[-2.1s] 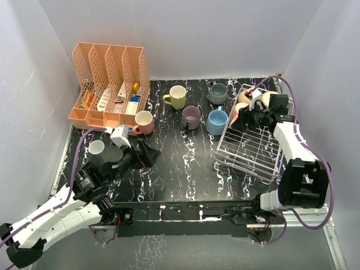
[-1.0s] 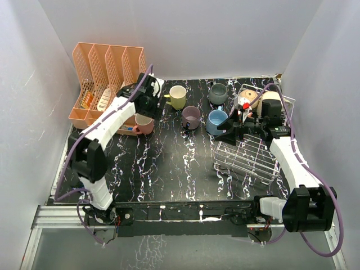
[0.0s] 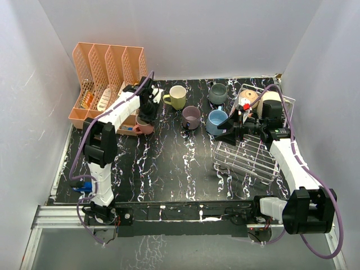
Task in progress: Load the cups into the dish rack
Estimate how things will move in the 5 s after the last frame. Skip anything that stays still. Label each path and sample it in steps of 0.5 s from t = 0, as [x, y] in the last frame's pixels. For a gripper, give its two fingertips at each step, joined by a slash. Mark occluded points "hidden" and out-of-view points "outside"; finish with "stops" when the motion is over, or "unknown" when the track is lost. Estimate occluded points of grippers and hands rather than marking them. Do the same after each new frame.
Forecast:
pink mug: [144, 123] [151, 127] [160, 134] [170, 120] [188, 112] [199, 107] [202, 108] [216, 107] [240, 98] [255, 105] [262, 117]
robot's left gripper: [152, 125]/[153, 126] [154, 131]/[155, 131] [159, 133]/[160, 133] [164, 121]/[164, 121] [186, 109]/[186, 109] [196, 111]/[196, 111] [192, 111]/[192, 112] [173, 126]/[181, 130] [140, 124]/[158, 127] [134, 139]/[151, 145] [130, 138]/[148, 143]
robot's right gripper: [215, 137]/[217, 127] [217, 138]/[218, 128] [213, 144]/[212, 131] [203, 137]/[201, 127] [200, 130]/[197, 120] [198, 124]/[197, 120] [199, 125]/[198, 124] [212, 123]/[212, 122] [241, 104]/[242, 103] [262, 116]/[264, 115] [265, 130]/[267, 129]

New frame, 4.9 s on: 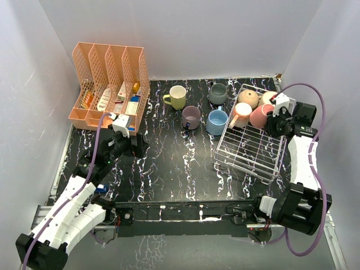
robot's right gripper: [264, 128]/[267, 127] [265, 130]/[267, 129] [264, 131]/[266, 130] [260, 131]/[263, 131] [255, 130]/[261, 130] [248, 127]/[263, 127] [254, 127]/[270, 124] [271, 128]/[274, 127] [264, 130]/[265, 130] [252, 129]/[253, 128] [245, 125]/[246, 124]

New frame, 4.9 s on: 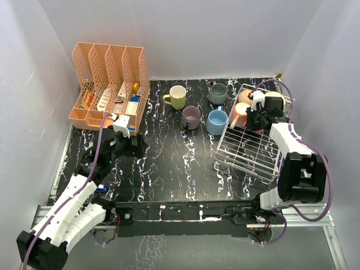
robot's left gripper: [129, 139]/[147, 144] [129, 139]/[148, 144] [129, 139]/[148, 145] [129, 139]/[148, 145] [138, 145]/[154, 144] [121, 137]/[137, 136] [97, 140]/[109, 136] [96, 143]/[102, 140] [99, 146]/[103, 143] [101, 145]/[102, 144] [106, 143]/[107, 142]
robot's right gripper: [246, 125]/[247, 125] [241, 125]/[242, 124] [227, 123]/[229, 122] [227, 118]/[229, 116] [209, 133]/[210, 128] [212, 138]/[212, 131] stops

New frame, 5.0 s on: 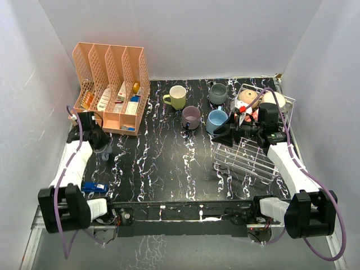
small grey-blue printed mug: [102, 149] [133, 143] [163, 138] [184, 133] [200, 126] [212, 124] [215, 125] [215, 125] [215, 131] [229, 115] [249, 117]
robot's left gripper: [106, 142]/[107, 141] [128, 138]/[129, 137] [162, 135]/[163, 134] [183, 130]/[183, 130] [199, 124]/[199, 124] [210, 123]/[210, 123] [212, 123]/[212, 123] [212, 123]/[212, 123] [188, 131]/[194, 132] [149, 122]/[170, 128] [133, 140]/[152, 146]
robot's right gripper: [212, 139]/[213, 131] [211, 142]/[212, 133] [211, 148]/[211, 134] [210, 152]/[208, 137] [206, 148]/[206, 138] [207, 145]/[206, 136] [209, 139]/[209, 136] [211, 136]/[210, 135] [212, 141]/[212, 139] [227, 124]/[228, 122] [251, 126]/[254, 125]

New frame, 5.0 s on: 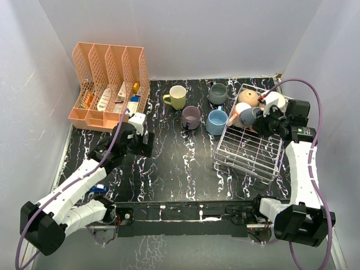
small grey-blue printed mug: [250, 117] [271, 127] [278, 132] [277, 129] [277, 125] stops
robot's right gripper: [253, 126]/[255, 125] [273, 136]/[276, 135] [280, 139]/[283, 138] [279, 136]/[282, 136] [277, 132]/[280, 132] [275, 132]/[278, 132] [272, 131]/[278, 131] [274, 127]/[284, 126] [267, 119]/[278, 116] [255, 118]/[266, 113] [283, 123]/[294, 120]

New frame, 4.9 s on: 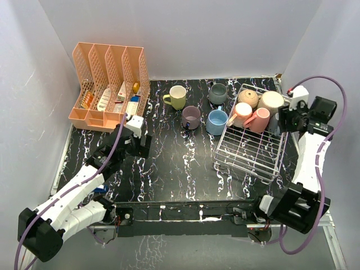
robot's left gripper: [129, 139]/[149, 145] [129, 140]/[149, 147] [129, 140]/[149, 147] [130, 141]/[149, 147] [130, 141]/[149, 148] [130, 141]/[149, 148] [130, 141]/[149, 148] [131, 141]/[150, 148] [135, 142]/[154, 150] [158, 137]/[174, 135] [166, 114]/[180, 111]
robot's right gripper: [278, 123]/[290, 120] [289, 127]/[291, 126] [284, 126]/[285, 125] [283, 125]/[284, 125] [279, 128]/[280, 127] [272, 129]/[273, 128] [272, 128]/[273, 127] [257, 125]/[259, 124] [228, 124]/[229, 123] [222, 131]/[224, 125] [222, 130]/[226, 122]

